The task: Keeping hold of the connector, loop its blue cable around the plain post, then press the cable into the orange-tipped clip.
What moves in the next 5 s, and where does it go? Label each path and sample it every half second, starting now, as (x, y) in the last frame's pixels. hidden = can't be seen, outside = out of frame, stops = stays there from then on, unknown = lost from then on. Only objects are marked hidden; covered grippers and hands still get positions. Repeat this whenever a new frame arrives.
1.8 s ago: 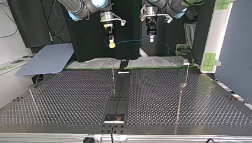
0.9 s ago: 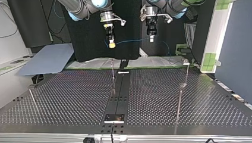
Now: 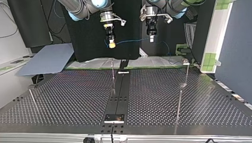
blue cable with connector: (144, 39) (144, 39) (144, 39) (144, 39) (144, 39) (145, 39) (146, 39) (146, 44) (147, 51) (149, 60) (153, 71)
robot's left gripper: (152, 41) (152, 41) (152, 41) (152, 41) (152, 41) (157, 38) (157, 38) (153, 48) (154, 55) (156, 65) (167, 77)
robot's right gripper: (113, 45) (113, 45) (113, 45) (112, 45) (112, 45) (114, 49) (115, 44) (119, 46) (119, 55) (121, 66) (118, 78)

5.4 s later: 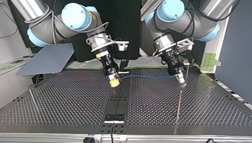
blue cable with connector: (161, 77) (170, 85) (174, 91) (175, 95) (174, 97) (173, 99) (172, 99) (170, 98) (168, 97) (165, 95) (163, 92)
robot's left gripper: (183, 82) (204, 93) (214, 101) (208, 102) (211, 106) (200, 110) (194, 111) (191, 108) (185, 101) (184, 100) (183, 100)
robot's right gripper: (116, 82) (118, 87) (119, 94) (122, 98) (125, 101) (125, 101) (123, 102) (126, 97) (131, 87) (130, 75) (127, 61)

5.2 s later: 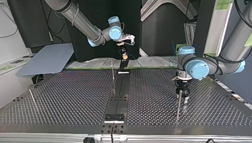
blue cable with connector: (161, 91) (161, 91) (159, 90) (158, 90) (156, 89) (156, 88) (155, 88) (154, 87) (152, 88) (153, 88) (154, 88)
robot's left gripper: (183, 100) (182, 100) (182, 100) (181, 100) (181, 100) (180, 100) (180, 99) (181, 97) (180, 97) (179, 95) (182, 96)
robot's right gripper: (125, 56) (123, 55) (118, 52) (112, 49) (107, 50) (106, 48) (104, 48) (101, 45) (93, 48) (95, 49) (96, 48)

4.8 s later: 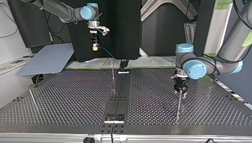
robot's left gripper: (181, 96) (185, 94) (199, 93) (188, 93) (186, 90) (187, 87) (188, 82) (205, 91) (202, 96) (188, 98) (190, 97)

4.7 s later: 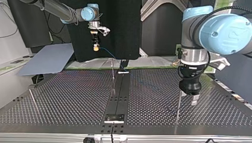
robot's left gripper: (190, 100) (189, 92) (188, 84) (191, 83) (192, 83) (179, 85) (157, 86) (153, 89) (157, 89) (165, 94) (163, 92)

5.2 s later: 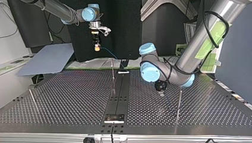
blue cable with connector: (156, 88) (157, 89) (157, 89) (157, 88) (157, 87) (157, 85) (157, 84) stops
robot's left gripper: (164, 93) (162, 90) (156, 85) (148, 81) (144, 80) (137, 77) (129, 69) (124, 62) (118, 61) (116, 61) (118, 60)

